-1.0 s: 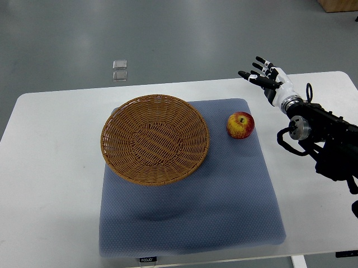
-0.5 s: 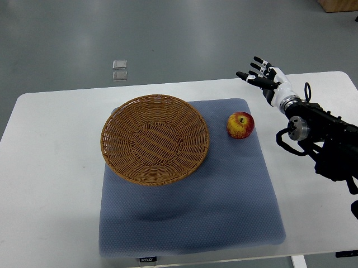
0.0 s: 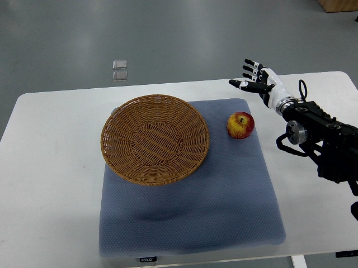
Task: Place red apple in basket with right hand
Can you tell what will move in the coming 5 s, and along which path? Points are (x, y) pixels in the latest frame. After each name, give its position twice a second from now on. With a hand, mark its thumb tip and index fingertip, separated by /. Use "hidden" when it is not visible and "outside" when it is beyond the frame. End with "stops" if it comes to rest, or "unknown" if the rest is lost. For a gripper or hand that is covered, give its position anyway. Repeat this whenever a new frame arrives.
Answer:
red apple: (241, 125) (241, 125) (241, 125) (241, 125) (240, 124) (239, 123) (215, 90) (174, 117) (153, 136) (158, 140) (158, 138)
white and black robot hand: (229, 82)/(246, 61) (230, 102)/(231, 76) (231, 122)/(217, 92) (239, 133)/(216, 102) (246, 136)/(222, 110) (246, 136)/(226, 116) (222, 104)/(200, 82) (186, 129)/(158, 112) (167, 145)/(134, 132) (169, 145)/(133, 131) (150, 139)/(110, 114)

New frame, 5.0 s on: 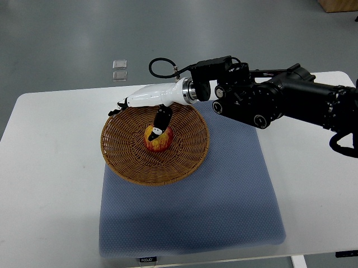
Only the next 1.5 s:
white and black robot hand: (150, 138)/(110, 114) (145, 87)/(130, 45) (194, 63)/(208, 33) (220, 55)/(240, 40)

